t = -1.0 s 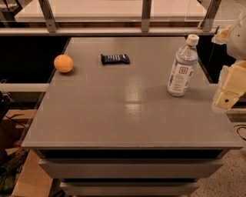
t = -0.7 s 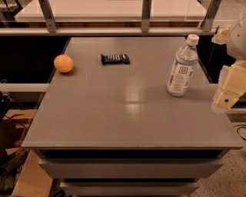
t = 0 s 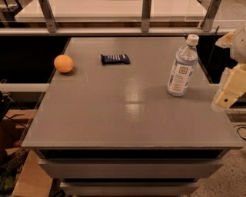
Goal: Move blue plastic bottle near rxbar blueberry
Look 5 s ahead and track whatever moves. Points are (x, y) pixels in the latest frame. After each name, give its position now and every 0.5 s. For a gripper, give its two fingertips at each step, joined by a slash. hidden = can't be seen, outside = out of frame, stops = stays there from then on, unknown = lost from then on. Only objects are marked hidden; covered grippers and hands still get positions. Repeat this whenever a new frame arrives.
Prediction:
clear plastic bottle with blue and white label: (183, 67) (183, 67) (183, 67) (183, 67) (183, 67) (183, 67) (180, 68) (177, 68) (176, 65) (176, 60) (174, 55)
robot gripper: (217, 109)/(216, 43) (212, 110)/(220, 51) (204, 104)/(218, 51) (196, 98)/(213, 51) (188, 96)/(203, 50) (182, 96)/(193, 51) (177, 90)/(184, 57) (172, 84)/(178, 62) (170, 81)/(176, 60) (170, 75)/(176, 54) (168, 70)/(175, 50)

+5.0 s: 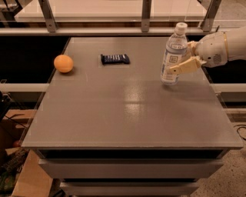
clear plastic bottle with blue and white label: (174, 55) (162, 47) (150, 36) (143, 32) (137, 33) (135, 35) (135, 36) (135, 37) (136, 37) stops
robot gripper: (168, 70)/(175, 50) (155, 61)/(162, 41) (144, 50)/(150, 31) (137, 46)/(143, 28) (131, 45)/(137, 28) (129, 46)/(135, 30) (129, 47)/(134, 31) (129, 47)/(135, 32) (130, 47)/(135, 32) (132, 51)/(136, 28) (133, 53)/(136, 27)

